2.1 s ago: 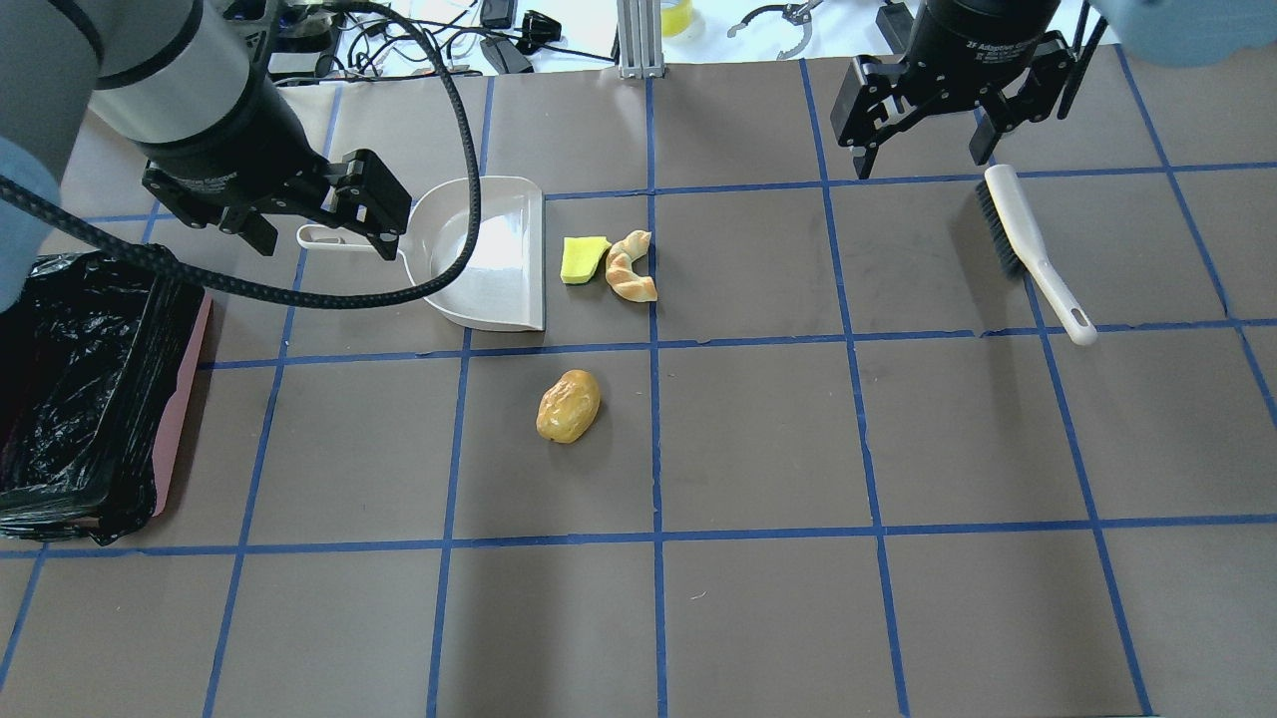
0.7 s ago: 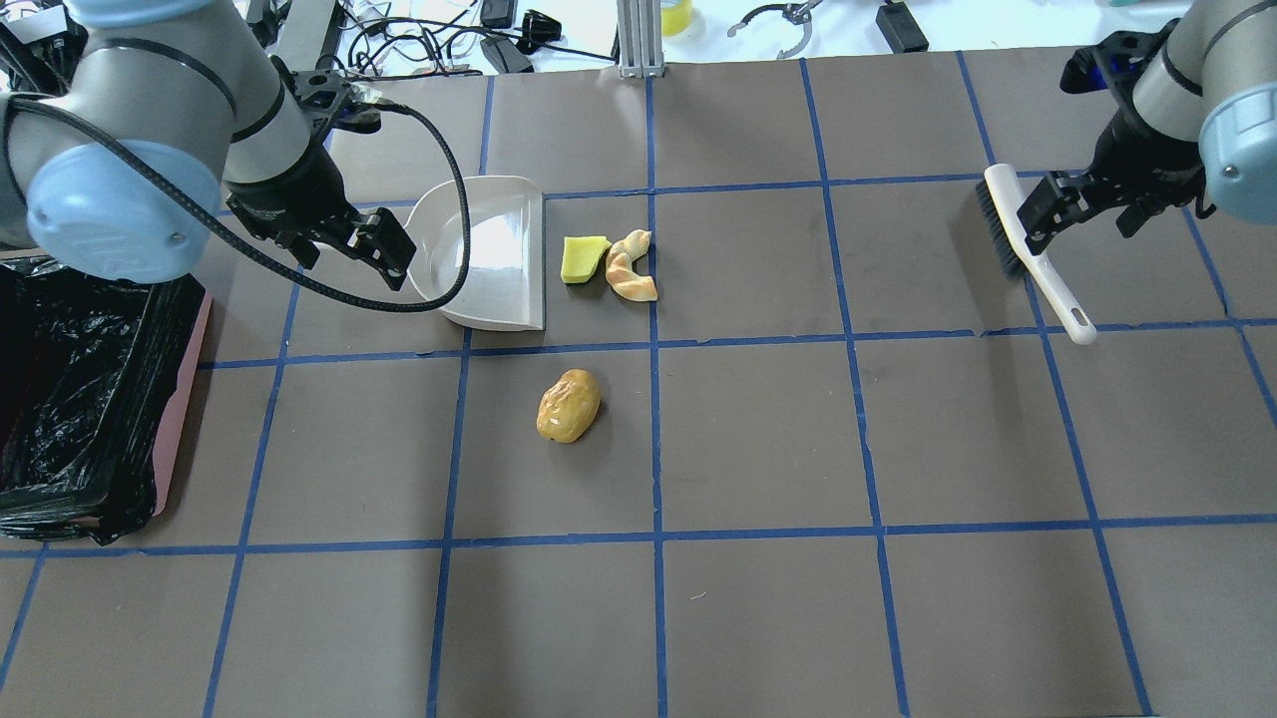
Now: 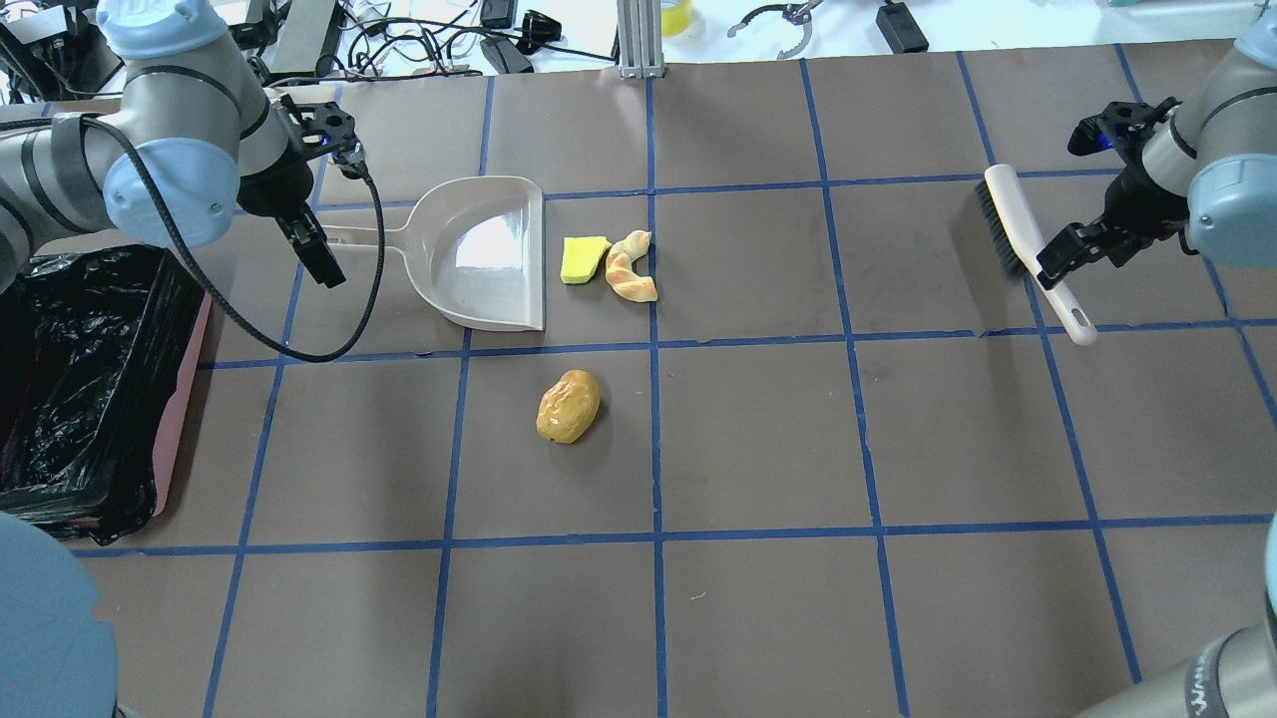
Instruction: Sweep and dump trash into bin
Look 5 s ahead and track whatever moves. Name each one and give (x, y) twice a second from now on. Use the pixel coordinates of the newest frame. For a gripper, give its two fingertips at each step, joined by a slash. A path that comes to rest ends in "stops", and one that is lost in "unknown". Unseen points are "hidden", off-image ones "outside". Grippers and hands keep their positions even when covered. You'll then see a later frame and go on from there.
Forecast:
white hand brush with black bristles: (1028, 243) (1028, 243) (1028, 243) (1024, 244) (1015, 244) (1001, 236) (917, 230) (832, 223) (734, 266) (678, 286) (636, 285)
robot's left gripper: (308, 230)/(337, 283) (332, 205)/(329, 266) (345, 202)/(342, 262) (348, 208)/(346, 265) (348, 226)/(347, 250) (346, 223)/(345, 245) (350, 228)/(347, 250) stops
robot's right gripper: (1042, 285)/(1107, 265) (1033, 301)/(1094, 282) (1033, 309)/(1085, 295) (1037, 313)/(1078, 304) (1046, 312)/(1067, 307) (1052, 295)/(1072, 292) (987, 264)/(1010, 262) (828, 289)/(851, 290) (720, 340)/(742, 343) (664, 361)/(686, 364) (624, 359)/(646, 362)

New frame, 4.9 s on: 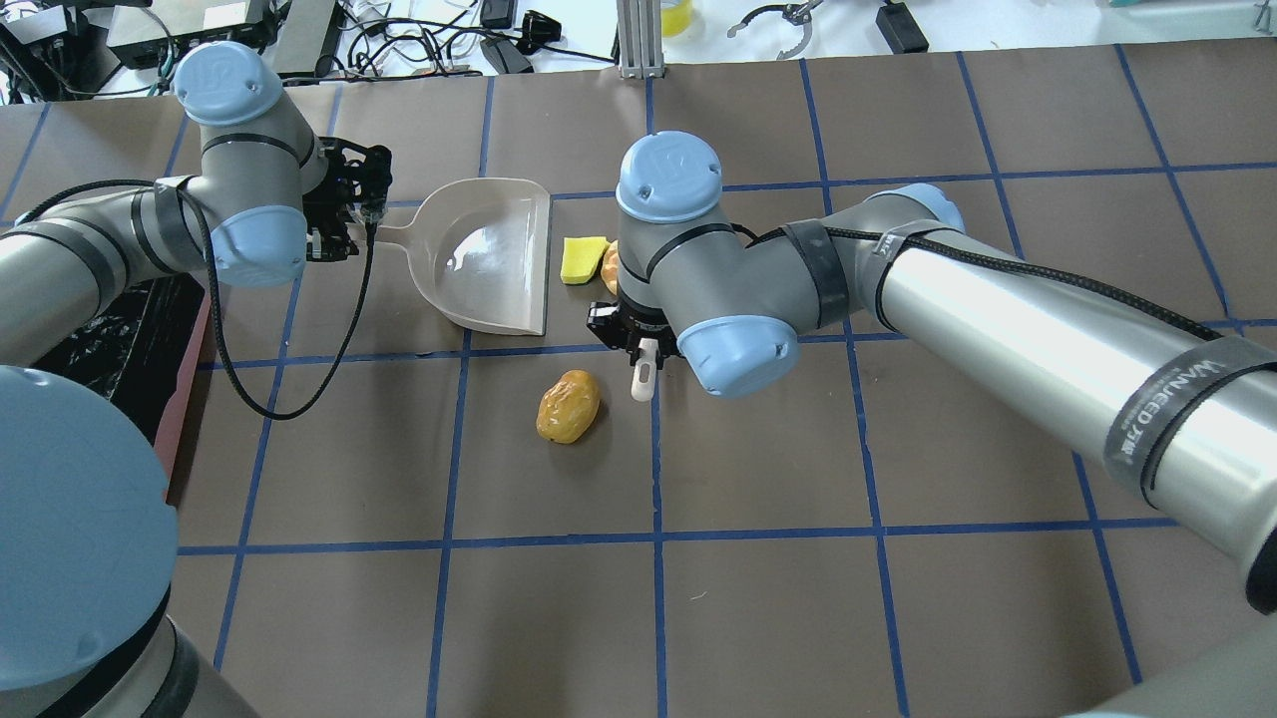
beige dustpan: (471, 253) (471, 253) (470, 252) (470, 251) (468, 254) (456, 318) (445, 381) (443, 405) (443, 396) (443, 390) (441, 383)
white hand brush with black bristles: (646, 287) (592, 276) (568, 270) (563, 267) (562, 270) (604, 333) (646, 395) (597, 461) (561, 457) (508, 453) (472, 454)
yellow-green sponge: (583, 259) (541, 248) (508, 240) (479, 233) (452, 232) (440, 294) (429, 355) (425, 379) (427, 370) (427, 363) (424, 354)
croissant: (623, 267) hidden hidden hidden (482, 248) (475, 308) (468, 367) (467, 391) (465, 380) hidden (463, 367)
golden potato: (569, 407) (569, 407) (569, 407) (569, 407) (569, 407) (569, 407) (569, 407) hidden hidden hidden (475, 375)
robot's left gripper: (354, 232)/(352, 254) (355, 231)/(352, 253) (355, 229)/(352, 252) (354, 227)/(352, 250) (352, 227)/(349, 250) (326, 273)/(322, 297) (316, 362)/(313, 388) (316, 385)/(313, 412) (316, 379)/(314, 405) (320, 375)/(317, 401) (317, 368)/(315, 394)
robot's right gripper: (634, 361)/(655, 364) (577, 345)/(599, 349) (527, 336)/(548, 341) (495, 335)/(516, 341) (550, 336)/(572, 340) (616, 365)/(640, 369) (642, 452)/(666, 458) (573, 531)/(597, 535) (538, 530)/(562, 535) (476, 521)/(500, 526) (435, 518)/(458, 525)

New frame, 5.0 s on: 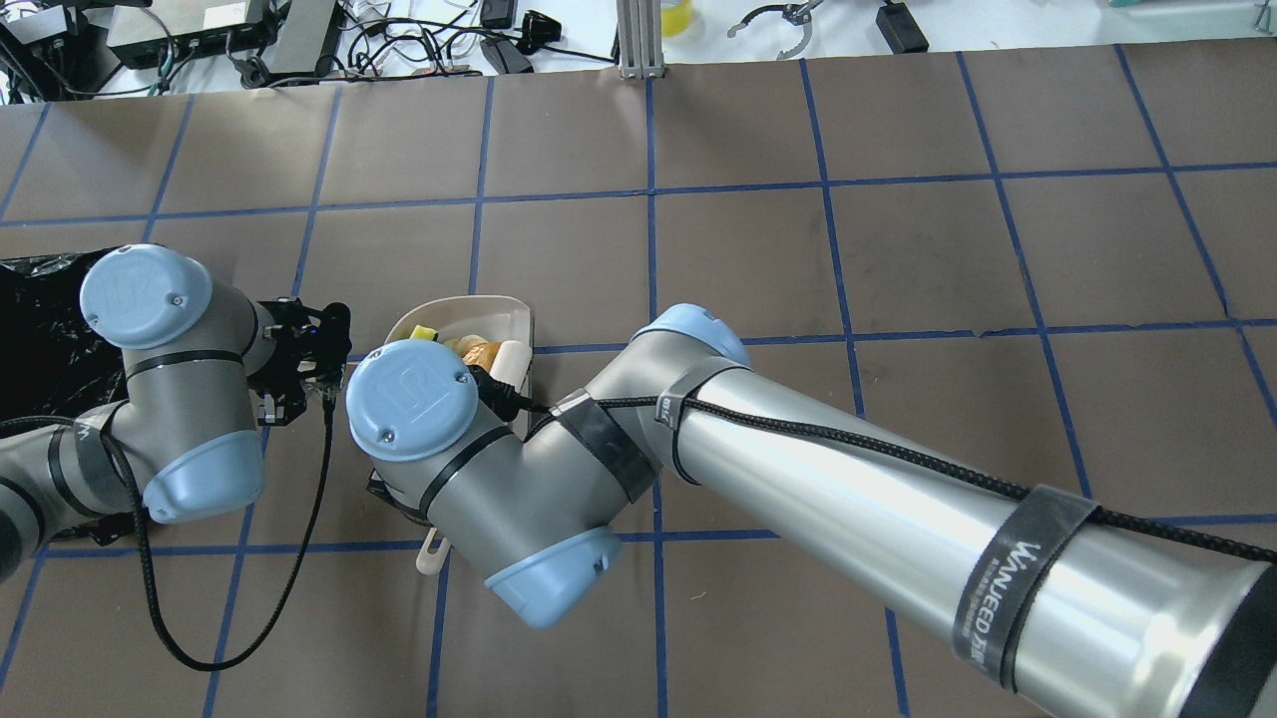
beige dustpan: (441, 383) (439, 379) (439, 379) (440, 368) (351, 310) (183, 291) (12, 323) hidden hidden hidden (40, 136)
white hand brush with black bristles: (471, 455) (487, 452) (524, 438) (576, 393) (710, 296) (875, 228) (1024, 203) (1046, 219) (1033, 231) (1030, 239) (1030, 243)
yellow-green sponge: (423, 353) (417, 350) (417, 347) (411, 333) (319, 286) hidden hidden hidden hidden (20, 419) (20, 419)
croissant: (463, 367) (459, 365) (459, 365) (449, 355) (358, 311) hidden hidden hidden hidden (80, 383) (80, 383)
golden potato: (475, 375) (476, 375) (483, 375) (483, 357) (389, 300) (211, 280) (28, 317) hidden (34, 402) (110, 395) hidden
robot's left gripper: (317, 367)/(314, 393) (314, 363)/(312, 390) (315, 363)/(312, 390) (321, 361)/(319, 387) (241, 322)/(242, 348) (12, 297)/(10, 327) outside outside outside outside outside
robot's right gripper: (434, 519)/(458, 526) (459, 519)/(483, 524) (504, 506)/(528, 508) (545, 469)/(569, 470) (685, 363)/(709, 365) (896, 280)/(921, 280) (1048, 269)/(1071, 267) (1057, 286)/(1079, 285) (1043, 296)/(1065, 296) (1040, 305)/(1062, 305) (1039, 308)/(1060, 308)

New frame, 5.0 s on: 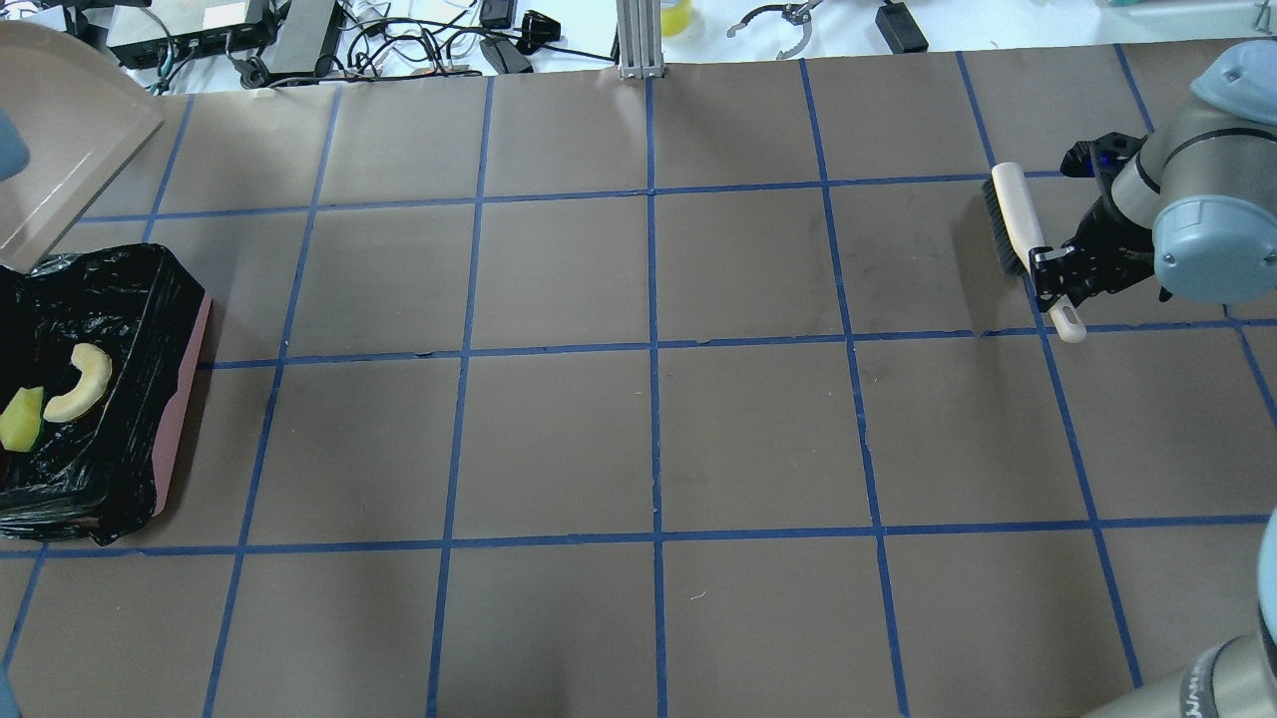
beige dustpan: (40, 136) (215, 103) (361, 149) (401, 187) (441, 225) (471, 254) stops
robot's left gripper: outside outside/(51, 14) (217, 112)/(214, 140) (313, 198)/(310, 222) (353, 227)/(350, 249) (355, 227)/(351, 261) (337, 179)/(334, 246) (261, 156)/(289, 230) (189, 196)/(268, 243) (235, 242)/(337, 242) (285, 262)/(389, 251)
robot's right gripper: (1038, 308)/(1060, 308) (1036, 314)/(1058, 314) (1028, 317)/(1068, 317) (1022, 309)/(1091, 307) (1040, 259)/(1119, 255) (989, 209)/(1078, 200) (924, 203)/(1023, 193) (918, 186)/(1022, 178) (882, 192)/(989, 187) (867, 191)/(975, 186) (873, 180)/(981, 173)

